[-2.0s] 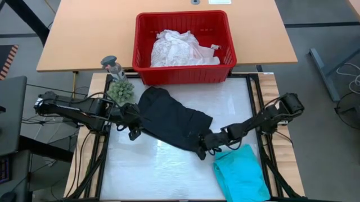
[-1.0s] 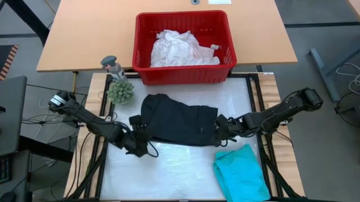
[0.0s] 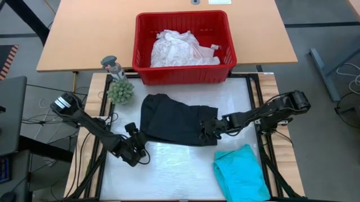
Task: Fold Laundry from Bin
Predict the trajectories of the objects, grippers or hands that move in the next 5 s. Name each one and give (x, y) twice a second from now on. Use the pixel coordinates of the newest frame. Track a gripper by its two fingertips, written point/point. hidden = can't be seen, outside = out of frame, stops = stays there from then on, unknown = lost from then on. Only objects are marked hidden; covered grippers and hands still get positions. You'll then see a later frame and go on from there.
black shorts: (177, 122) (177, 122) (177, 123) (173, 125) (173, 125) (173, 125) (173, 125) (173, 125) (173, 126) (171, 127) (170, 130)
robot's left gripper: (146, 132)/(149, 139) (147, 130)/(150, 136) (152, 132)/(152, 132) (136, 138)/(136, 138) (138, 117)/(138, 117) (142, 113)/(146, 115) (145, 113)/(150, 113) (151, 112)/(155, 112) (151, 114)/(151, 114) (145, 112)/(145, 112) (137, 111)/(137, 111)
robot's right gripper: (197, 133)/(197, 133) (201, 135)/(201, 135) (203, 138)/(203, 138) stops

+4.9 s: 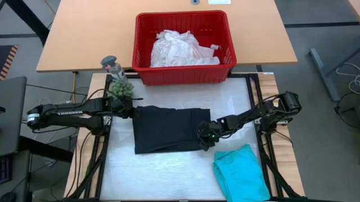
robot's left gripper: (138, 112)/(138, 112) (133, 117)/(133, 117) (128, 119)/(131, 122) (138, 113)/(141, 115) (156, 133)/(156, 134) (158, 144)/(158, 144) (161, 145)/(161, 145) (159, 148)/(159, 148) (158, 150)/(158, 150) (158, 150)/(158, 150) (161, 152)/(161, 152)
robot's right gripper: (203, 140)/(203, 140) (204, 138)/(204, 138) (204, 138)/(204, 138) (204, 138)/(204, 138) (203, 135)/(203, 135) (202, 131)/(202, 131) (203, 122)/(203, 122) (203, 115)/(208, 112) (200, 114)/(207, 111) (201, 122)/(207, 120) (206, 122)/(207, 121)

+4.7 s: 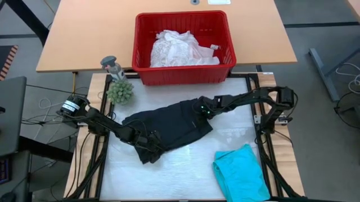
black shorts: (166, 128) (172, 129) (177, 130) (182, 130) (179, 129) stops
robot's left gripper: (158, 151)/(158, 151) (167, 139)/(167, 139) (180, 132)/(180, 132) (180, 134)/(180, 134) (180, 130)/(180, 130) (188, 132)/(188, 132) (183, 142)/(183, 142) (189, 147)/(189, 147) (184, 135)/(184, 135) (184, 138)/(184, 138) (192, 144)/(192, 144)
robot's right gripper: (204, 122)/(205, 122) (212, 120)/(213, 120) (216, 121)/(217, 121) (214, 121)/(215, 121) (202, 121)/(202, 121) (200, 117)/(200, 117) (202, 115)/(203, 115) stops

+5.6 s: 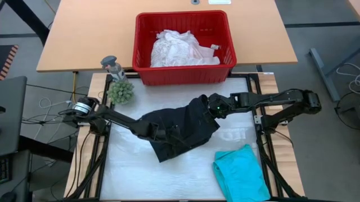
black shorts: (179, 128) (179, 128) (179, 127) (179, 127) (179, 127) (179, 128) (179, 128) (179, 128) (176, 129) (172, 130) (171, 130)
robot's left gripper: (181, 141)/(181, 141) (184, 138)/(184, 138) (191, 143)/(191, 143) (197, 135)/(197, 135) (185, 139)/(185, 139) (189, 140)/(189, 140) (204, 135)/(204, 135) (191, 141)/(191, 141) (176, 143)/(176, 143) (154, 145)/(154, 145) (158, 145)/(158, 145)
robot's right gripper: (204, 115)/(205, 115) (203, 115)/(204, 114) (203, 114)/(204, 114) (203, 114)/(204, 114) (203, 114)/(204, 114) (203, 114)/(204, 114) (203, 114)/(204, 114) (203, 114)/(204, 113) (201, 115)/(201, 114) (195, 117)/(195, 116) (195, 115)/(195, 114)

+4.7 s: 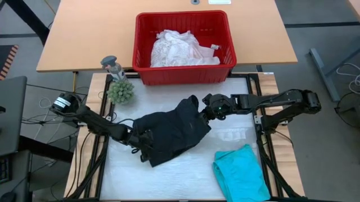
black shorts: (170, 131) (171, 130) (174, 130) (174, 130) (173, 130) (172, 129) (171, 131) (172, 131) (173, 127) (174, 124) (168, 127)
robot's left gripper: (153, 147)/(153, 147) (161, 145)/(161, 145) (173, 146)/(173, 146) (183, 145)/(183, 145) (188, 149)/(188, 149) (184, 141)/(184, 141) (188, 136)/(188, 136) (192, 133)/(192, 133) (196, 121)/(196, 121) (187, 124)/(187, 124) (154, 126)/(154, 126)
robot's right gripper: (195, 116)/(195, 116) (193, 113)/(193, 113) (195, 110)/(195, 110) (195, 109)/(196, 108) (196, 109)/(197, 109) (194, 109)/(195, 109) (193, 113)/(194, 113) (195, 112)/(196, 112) (199, 107)/(200, 106) (198, 106)/(199, 105) (185, 111)/(186, 111)

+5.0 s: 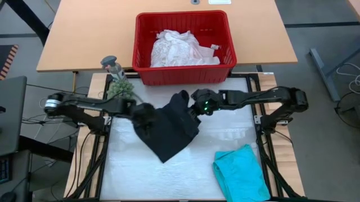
black shorts: (168, 127) (161, 132) (164, 133) (177, 130) (180, 134) (179, 139) stops
robot's left gripper: (154, 126)/(154, 126) (131, 131)/(131, 131) (138, 134)/(138, 134) (157, 132)/(157, 132) (164, 131)/(164, 131) (166, 131)/(166, 131) (166, 131)/(166, 131) (158, 129)/(158, 129) (162, 121)/(162, 121) (168, 136)/(168, 136) (160, 137)/(160, 137)
robot's right gripper: (185, 111)/(186, 111) (178, 116)/(179, 115) (181, 114)/(182, 113) (185, 110)/(186, 109) (181, 120)/(182, 120) (177, 135)/(177, 134) (176, 143)/(178, 138) (176, 140)/(179, 132) (178, 137)/(181, 131) (185, 136)/(188, 130) (190, 137)/(194, 131)

